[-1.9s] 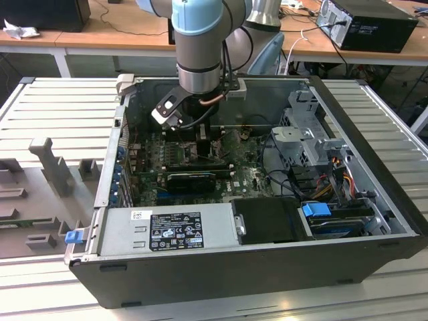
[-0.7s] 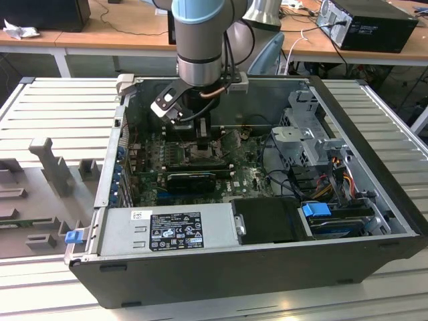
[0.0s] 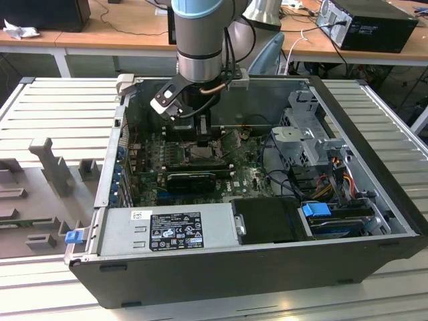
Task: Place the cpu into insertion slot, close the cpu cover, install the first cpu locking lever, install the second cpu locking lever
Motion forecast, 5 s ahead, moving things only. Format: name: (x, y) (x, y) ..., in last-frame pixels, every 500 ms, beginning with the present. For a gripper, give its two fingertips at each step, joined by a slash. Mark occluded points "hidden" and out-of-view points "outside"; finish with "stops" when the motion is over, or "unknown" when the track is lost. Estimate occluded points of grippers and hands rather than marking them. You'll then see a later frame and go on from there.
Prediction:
gripper: (203, 147)/(203, 147) (203, 145)/(203, 145) (206, 145)/(206, 145) (207, 144)/(207, 144) (207, 141)/(207, 140) (207, 137)/(207, 137) (208, 136)/(208, 136) (209, 135)/(209, 135) (213, 135)/(213, 135) (216, 135)/(216, 135) (218, 135)/(218, 135)

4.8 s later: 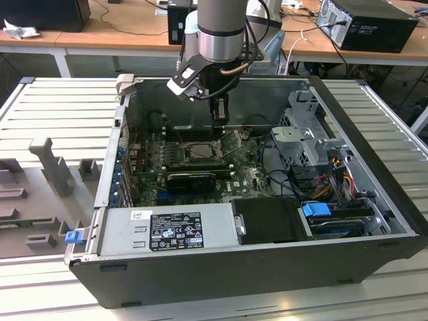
gripper: (217, 135)/(217, 135) (219, 135)/(219, 134) (219, 133)/(219, 133) (222, 133)/(222, 133) (229, 133)/(229, 133) (235, 133)/(235, 133) (238, 133)/(238, 133) (241, 133)/(241, 133) (247, 135)/(247, 135) (249, 139)/(249, 139) (247, 142)/(246, 142)

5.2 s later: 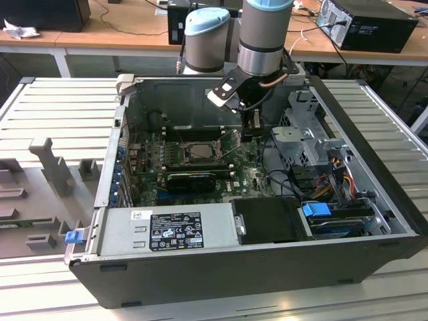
gripper: (246, 142)/(246, 142) (245, 142)/(245, 142) (242, 142)/(242, 142) (241, 142)/(241, 142) (241, 142)/(241, 142) (241, 142)/(240, 142) (240, 142)/(240, 142) (238, 142)/(238, 142) (237, 142)/(237, 142) (236, 142)/(235, 142) (233, 142)/(233, 142)

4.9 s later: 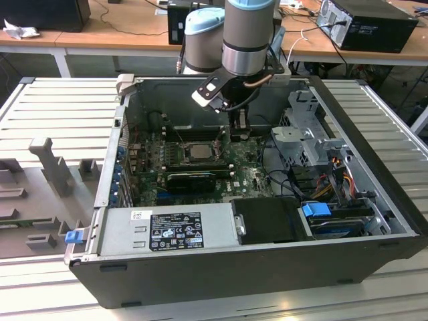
metal CPU socket cover: (221, 141) (218, 141) (211, 144) (202, 151) stops
gripper: (234, 142)/(234, 142) (228, 143)/(228, 142) (223, 143)/(223, 143) (219, 143)/(219, 143) (218, 146)/(218, 146) (208, 147)/(208, 147) (203, 147)/(203, 147) (202, 147)/(202, 147) (201, 147)/(201, 147) (201, 146)/(201, 146) (202, 143)/(202, 143)

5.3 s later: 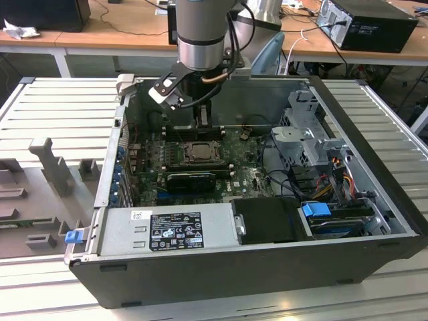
gripper: (202, 140)/(202, 140) (202, 137)/(202, 137) (202, 130)/(202, 130) (203, 127)/(203, 127) stops

